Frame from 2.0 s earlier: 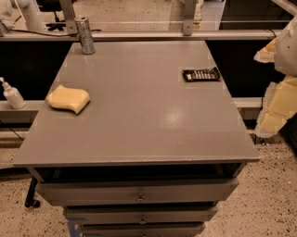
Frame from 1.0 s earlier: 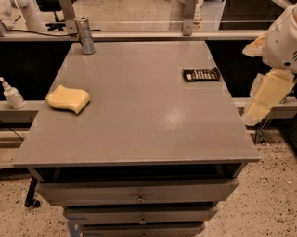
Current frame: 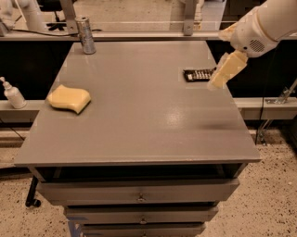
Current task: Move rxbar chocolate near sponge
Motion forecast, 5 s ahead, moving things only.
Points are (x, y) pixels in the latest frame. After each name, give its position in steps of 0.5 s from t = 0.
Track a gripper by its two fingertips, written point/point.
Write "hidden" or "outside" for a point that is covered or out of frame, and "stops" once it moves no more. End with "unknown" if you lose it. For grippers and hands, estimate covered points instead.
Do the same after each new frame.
robot gripper with yellow fingers: (212, 87)/(219, 35) (200, 79)/(213, 32) (189, 74)/(206, 31) (190, 75)/(209, 36) (195, 79)/(211, 47) (200, 79)/(210, 58) (203, 73)/(204, 68) (205, 73)/(205, 68) (208, 70)/(207, 66) (208, 70)/(208, 63) (206, 78)/(212, 62)

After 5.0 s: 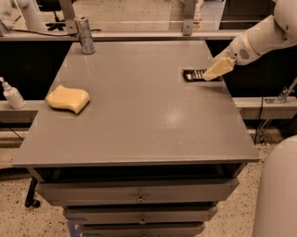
black rxbar chocolate bar: (201, 75) (201, 75) (201, 75) (201, 75) (202, 74) (201, 72) (195, 71) (178, 77) (145, 93) (122, 105) (105, 107)
robot gripper with yellow fingers: (206, 78)/(212, 62) (208, 86)/(223, 56) (210, 88)/(225, 57) (209, 84)/(218, 65) (210, 81)/(215, 68) (210, 77)/(212, 68) (205, 75)/(208, 65) (190, 79)/(192, 69) (159, 94)/(159, 81) (136, 105)/(135, 90) (120, 106)/(119, 91)

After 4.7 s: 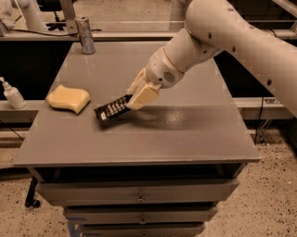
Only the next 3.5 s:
black rxbar chocolate bar: (115, 108) (100, 106) (89, 105) (92, 99) (95, 101) (97, 104) stops
robot gripper with yellow fingers: (130, 107)/(129, 93) (115, 105)/(114, 90) (104, 103)/(103, 88) (106, 98)/(105, 84) (111, 102)/(107, 76) (121, 106)/(115, 66) (138, 100)/(129, 54) (158, 87)/(148, 38)

